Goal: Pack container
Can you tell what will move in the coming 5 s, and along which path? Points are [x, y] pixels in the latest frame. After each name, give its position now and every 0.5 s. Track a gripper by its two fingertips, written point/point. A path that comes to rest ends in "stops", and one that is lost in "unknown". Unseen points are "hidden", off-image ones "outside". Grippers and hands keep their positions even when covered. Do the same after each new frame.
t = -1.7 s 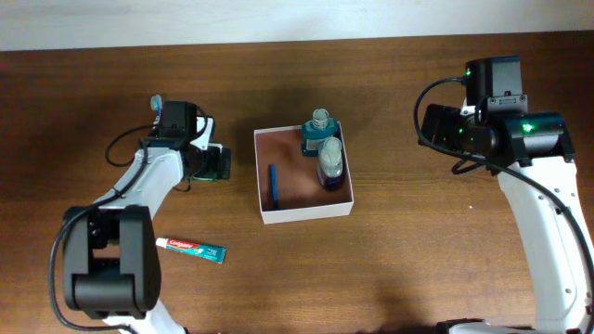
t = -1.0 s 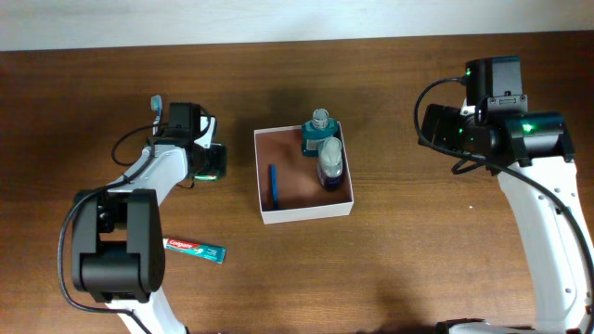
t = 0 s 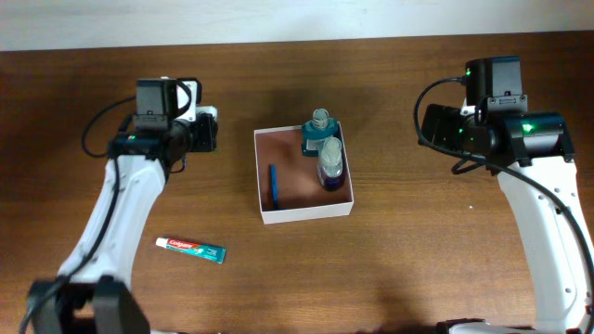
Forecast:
green soap box: [206, 129] [254, 146] [277, 156] [283, 162] [289, 167] [289, 170] [289, 172] [289, 174] stops
robot's left gripper: [196, 127]/[216, 126] [241, 141]/[259, 140] [276, 153]/[296, 155] [279, 154]/[300, 154] [276, 161]/[296, 160] [276, 162]/[296, 161] [277, 168]/[297, 167] [279, 170]/[298, 169] [277, 169]/[300, 168] [277, 169]/[300, 168] [258, 136]/[294, 136]

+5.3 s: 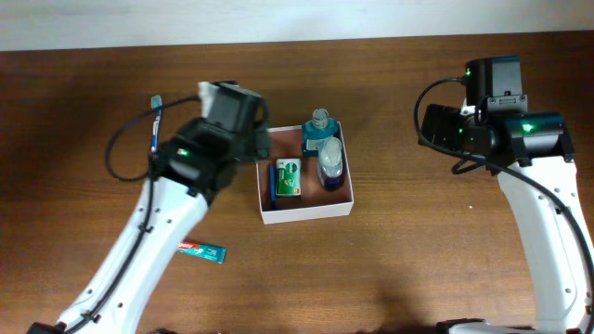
blue and white toothbrush: [155, 130] [155, 130] [155, 130] [155, 130] [155, 130] [155, 130] [156, 130] [157, 129] [154, 123] [181, 113] [227, 130]
robot's left gripper: [197, 138]/[248, 131] [109, 132]/[160, 115] [113, 115]/[163, 108] [121, 110]/[168, 105] [128, 126]/[169, 119] [141, 136]/[178, 130] [154, 134]/[167, 132] [160, 132]/[161, 132] [158, 129]/[159, 129] [179, 106]/[180, 106] [234, 136]/[235, 136]

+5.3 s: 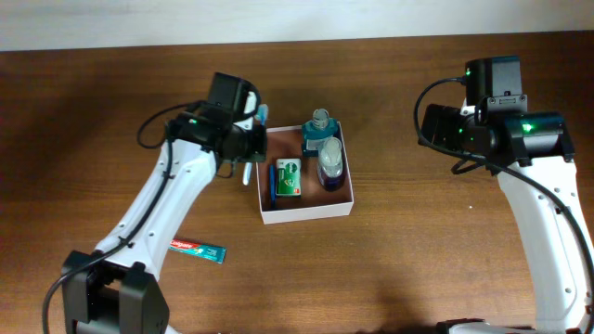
blue and white toothbrush: [255, 145] [291, 161] [288, 165] [286, 168] [284, 171] [288, 171] [292, 172] [296, 173] [299, 173] [309, 173] [310, 173]
robot's left gripper: [257, 146]/[257, 147] [290, 161]/[291, 161] [287, 160]/[287, 160] [286, 165]/[286, 165] [284, 166]/[285, 166] [293, 167]/[294, 166] [291, 167]/[293, 166] [297, 174]/[297, 174] [296, 176]/[300, 175] [295, 176]/[301, 175] [250, 168]/[278, 163]

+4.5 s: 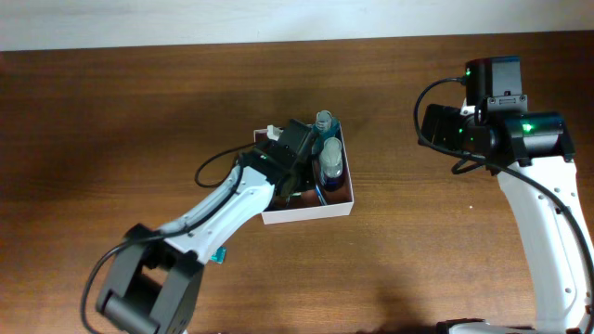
Colgate toothpaste tube: [191, 250] [191, 250] [191, 250] [191, 250] [191, 250] [191, 250] [192, 248] [192, 247] [192, 247] [191, 236] [189, 219]
robot's left gripper: [295, 176]/[301, 175] [245, 170]/[278, 165] [195, 207]/[226, 190] [181, 234]/[206, 211] [179, 250]/[201, 226] [188, 256]/[208, 232] [187, 264]/[207, 239] [189, 265]/[207, 241] [192, 261]/[203, 246] [193, 258]/[199, 250] [192, 230]/[200, 225]

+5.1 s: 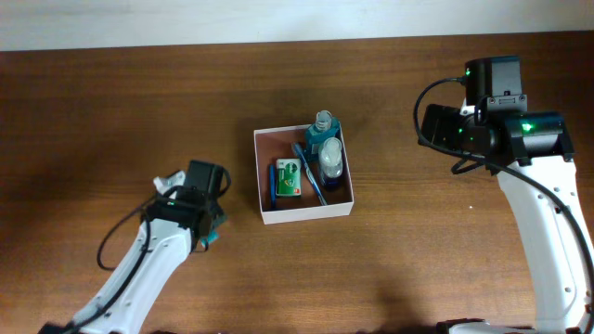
Colgate toothpaste tube: [188, 216] hidden [232, 222] [232, 222] [232, 222] [230, 221] [225, 201] [246, 176] [283, 163] [292, 169] [287, 173]
robot's left gripper: [192, 221]/[200, 216] [203, 178]/[212, 173] [200, 189]/[219, 180] [209, 207]/[229, 198] [213, 211]/[231, 203] [217, 210]/[226, 206] [214, 193]/[217, 191] [227, 140]/[230, 139] [286, 143]/[289, 142] [292, 151]/[295, 150] [287, 159]/[290, 159]

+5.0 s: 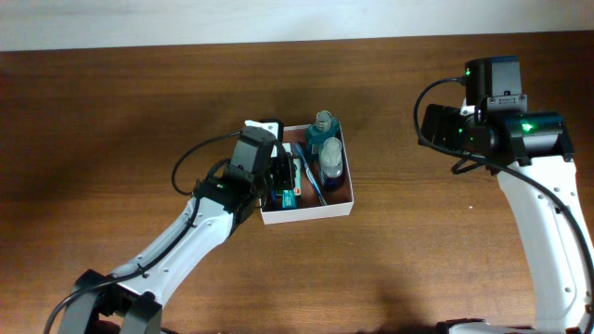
Colgate toothpaste tube: [287, 173] [286, 165] [284, 168] [282, 171] [276, 174] [268, 179] stops
robot's left gripper: [287, 159]/[290, 159] [285, 146]/[288, 147] [281, 153]/[284, 153] [279, 156]/[282, 156] [276, 157]/[286, 157] [276, 150]/[287, 150] [219, 134]/[250, 128] [172, 142]/[216, 129] stops

